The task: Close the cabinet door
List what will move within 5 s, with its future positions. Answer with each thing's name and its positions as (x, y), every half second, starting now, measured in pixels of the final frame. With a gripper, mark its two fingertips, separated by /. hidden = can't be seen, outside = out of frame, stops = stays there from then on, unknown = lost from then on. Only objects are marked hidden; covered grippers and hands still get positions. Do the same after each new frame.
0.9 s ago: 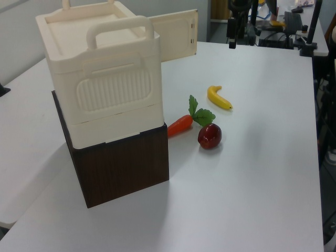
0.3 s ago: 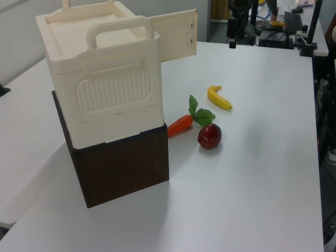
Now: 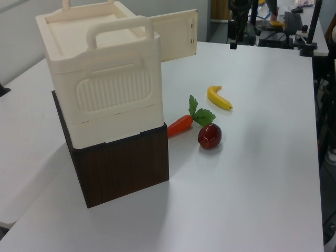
cream cabinet door: (163, 38) (163, 38) (163, 38) (163, 38) (163, 38) (164, 40) (167, 44) (163, 51) (147, 58) (145, 59) hidden
gripper: (239, 43)/(234, 50) (236, 48)/(236, 48) (224, 27)/(224, 27) outside (180, 3)/(180, 3) (173, 10)/(173, 10) (167, 17)/(166, 17) (160, 27)/(160, 27) (157, 35)/(157, 35) (157, 41)/(157, 41) (149, 48)/(148, 48)

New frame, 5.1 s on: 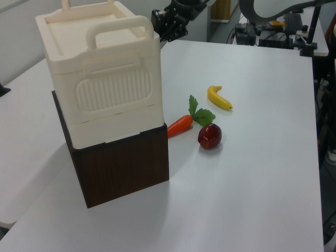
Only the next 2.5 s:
gripper: (148, 48)/(148, 48) (152, 54)/(152, 54) (189, 58)/(189, 58) (228, 54)/(228, 54) (239, 49)/(239, 49) (243, 46)/(241, 51)

